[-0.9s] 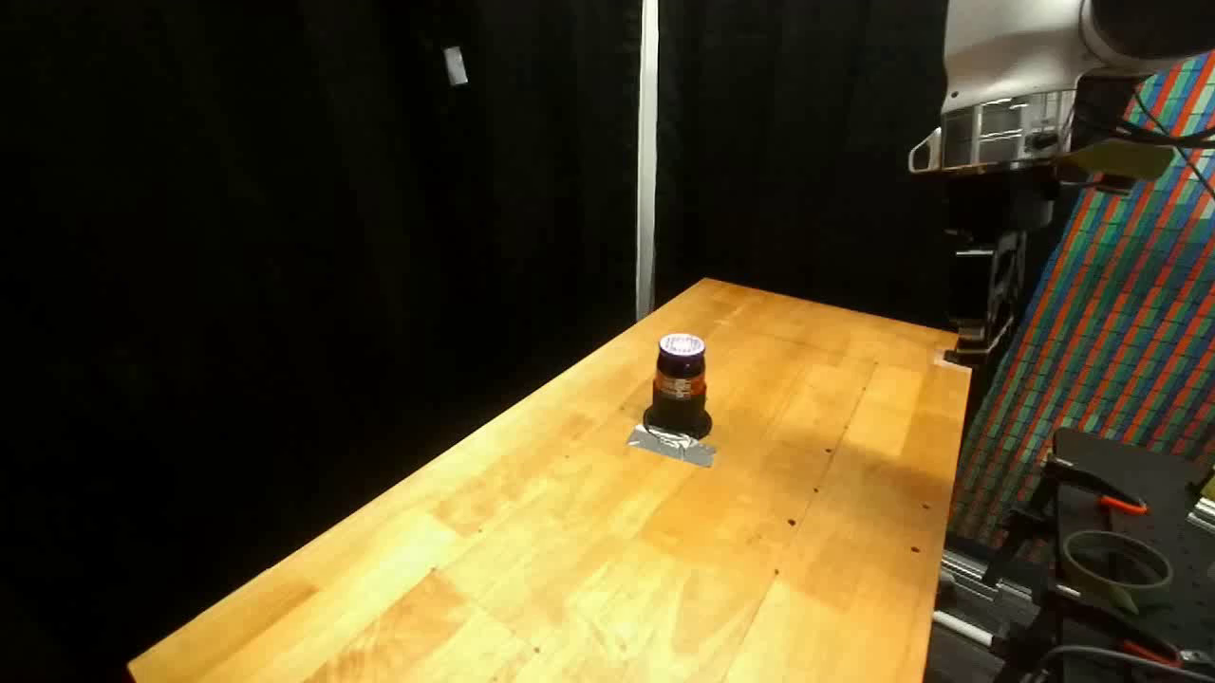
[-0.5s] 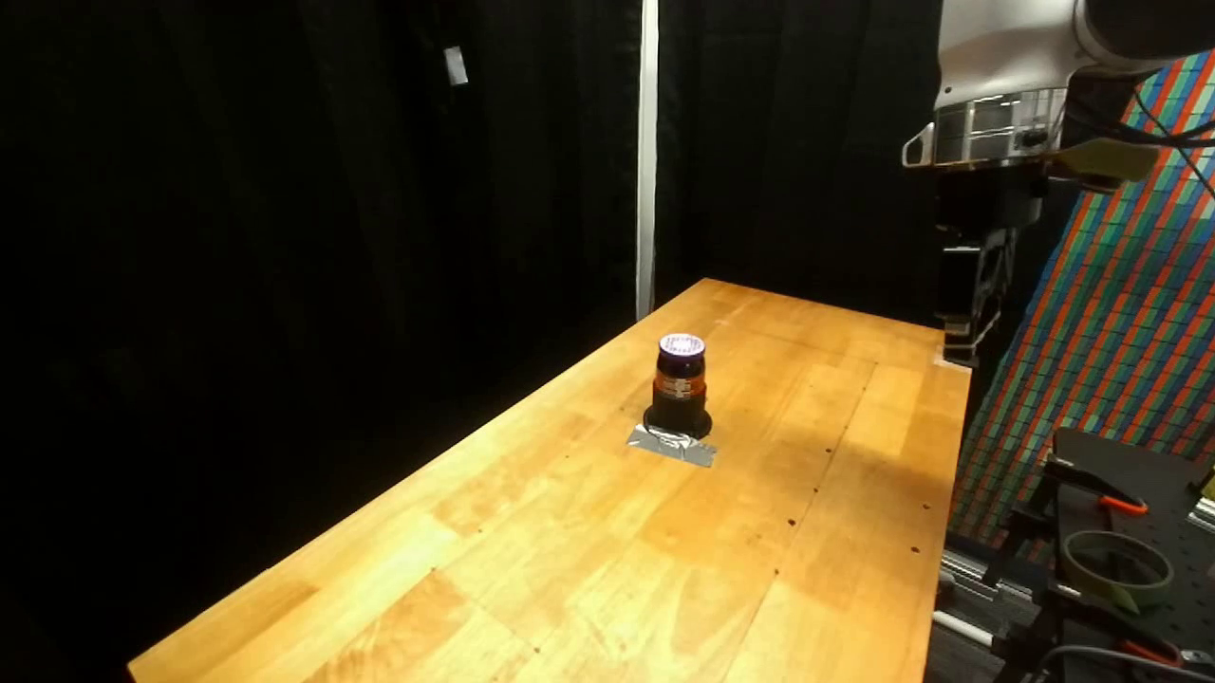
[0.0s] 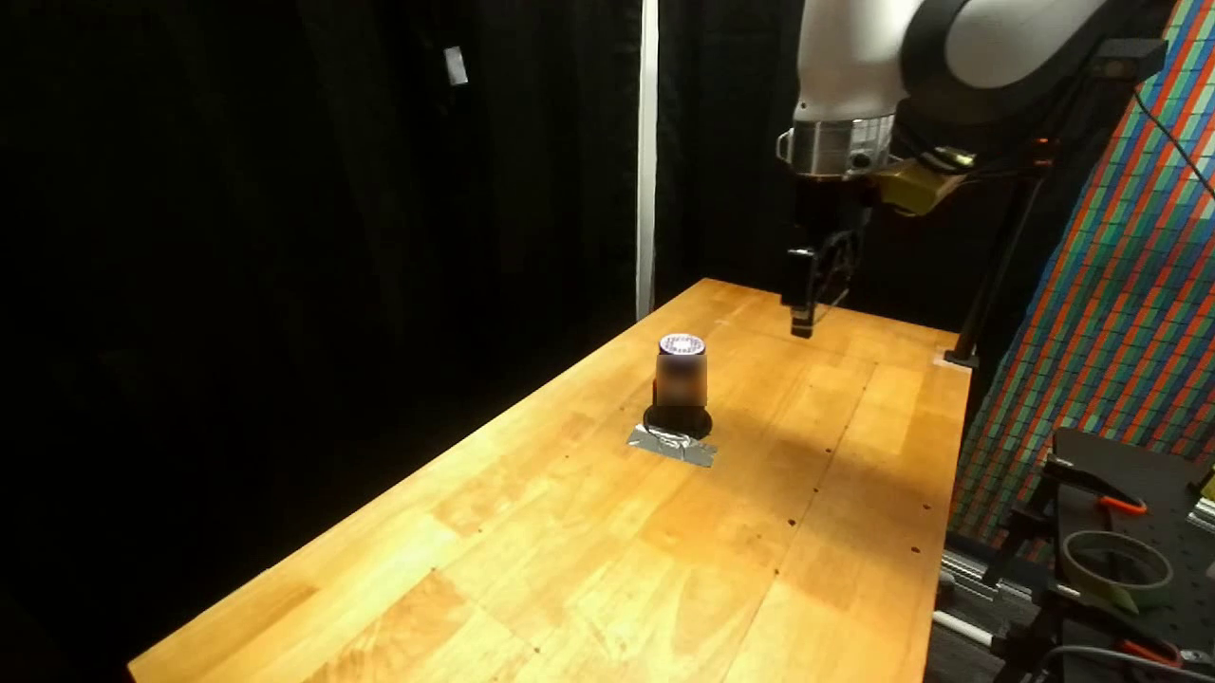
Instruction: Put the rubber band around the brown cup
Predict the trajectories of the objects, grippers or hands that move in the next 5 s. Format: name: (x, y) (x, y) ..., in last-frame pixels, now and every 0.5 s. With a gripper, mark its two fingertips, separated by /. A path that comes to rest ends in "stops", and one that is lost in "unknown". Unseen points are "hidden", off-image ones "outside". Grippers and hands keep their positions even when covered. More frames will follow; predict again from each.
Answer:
black rubber band: (830, 302) (698, 318) (661, 337) (662, 343) (667, 346) (674, 350) (687, 357) (695, 365) (690, 371) stops
gripper: (835, 304)/(805, 334) (710, 318)/(676, 339) (672, 341)/(639, 359) (676, 343)/(643, 361) (689, 351)/(655, 370) (693, 352)/(659, 371) (711, 359)/(678, 379) (728, 369)/(696, 389) (733, 391)/(719, 400) (731, 392)/(726, 394) (724, 380)/(720, 381)

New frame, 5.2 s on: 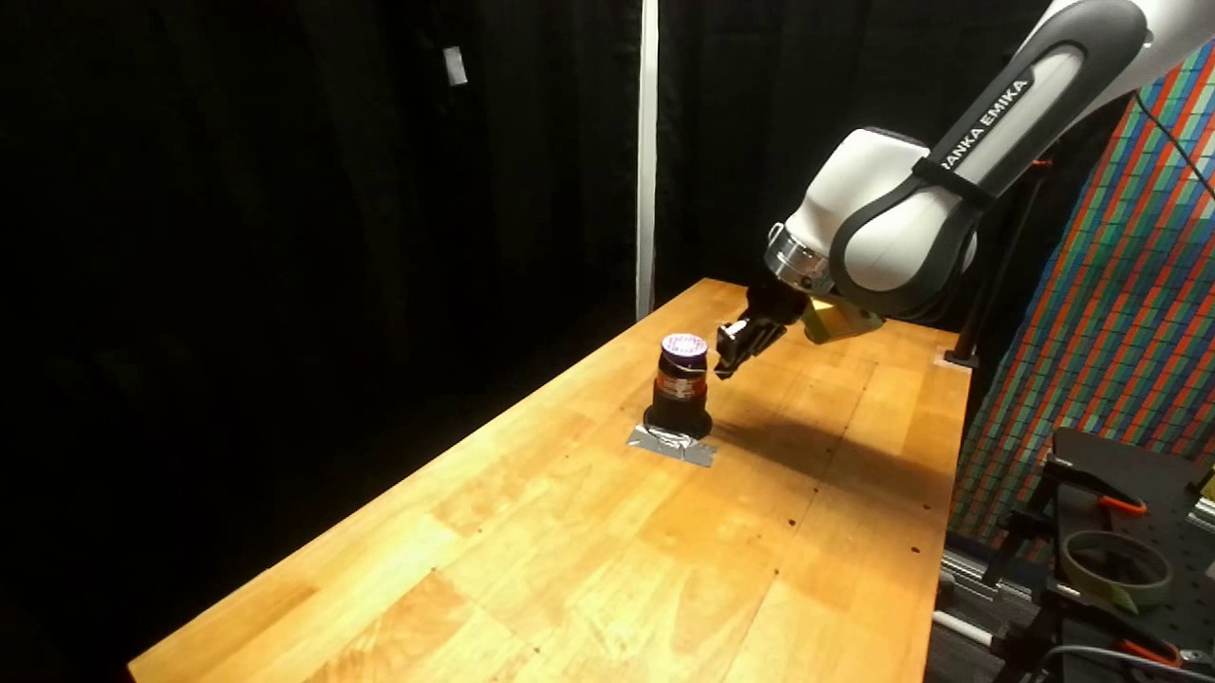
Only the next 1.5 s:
gripper: (723, 375)/(718, 376) (721, 358)/(716, 359) stops

